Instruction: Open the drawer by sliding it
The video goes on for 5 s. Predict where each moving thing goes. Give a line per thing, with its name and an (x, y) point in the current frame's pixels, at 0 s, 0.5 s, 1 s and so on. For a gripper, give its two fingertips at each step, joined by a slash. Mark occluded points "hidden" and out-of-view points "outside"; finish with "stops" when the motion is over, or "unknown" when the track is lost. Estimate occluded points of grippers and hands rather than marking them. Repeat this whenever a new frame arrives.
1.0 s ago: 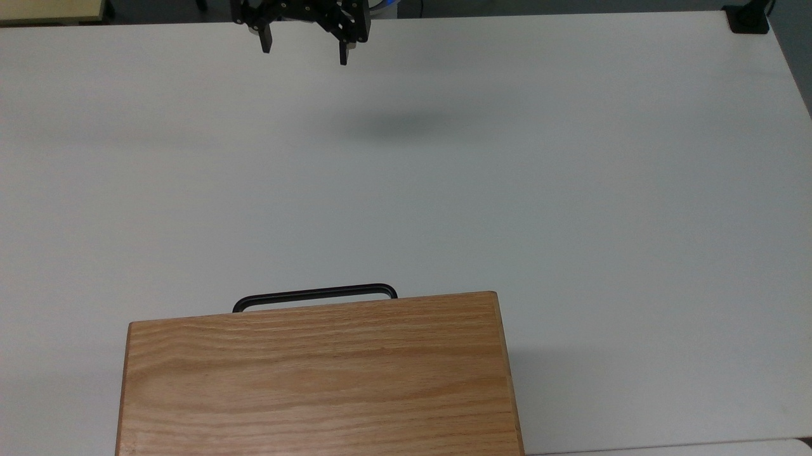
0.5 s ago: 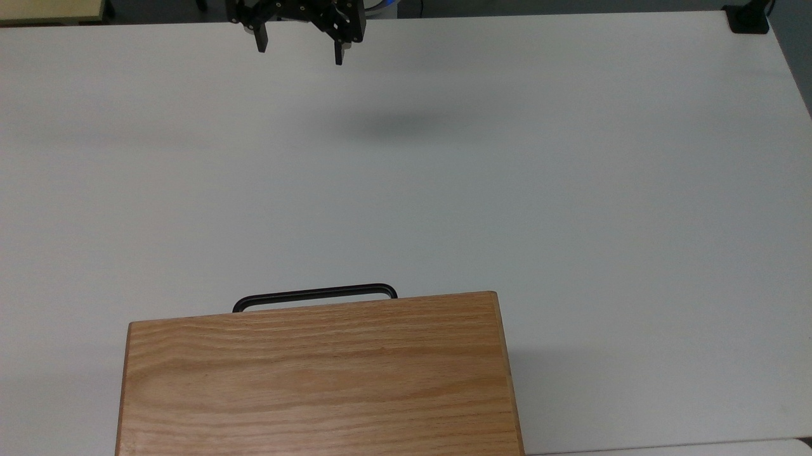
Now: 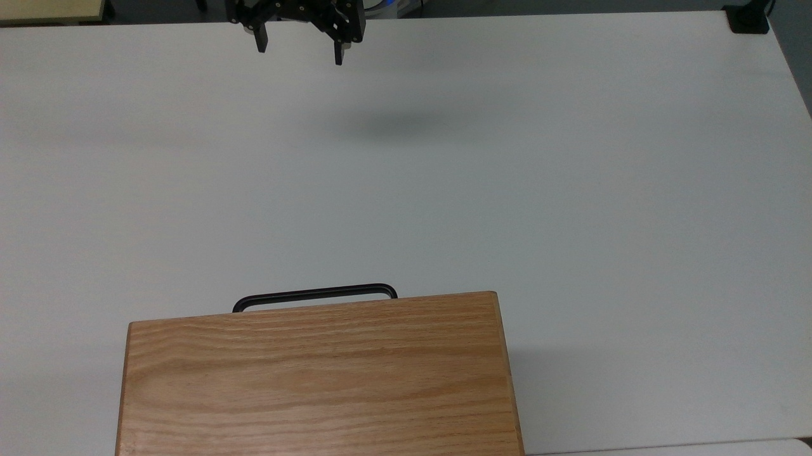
wooden drawer with black handle: (320, 421) (320, 421) (320, 421) (320, 421) (320, 421) (320, 421) (319, 394) (316, 324) (312, 245) (308, 210) (311, 204)
gripper: (269, 50)/(337, 61) (282, 87)/(340, 114) (311, 176)/(338, 211) (308, 251)/(314, 283) (289, 288)/(286, 308) (289, 300)/(288, 306) (287, 282)/(287, 288) (284, 211)/(286, 216) (281, 141)/(284, 147) (275, 102)/(280, 108) (268, 47)/(310, 61)

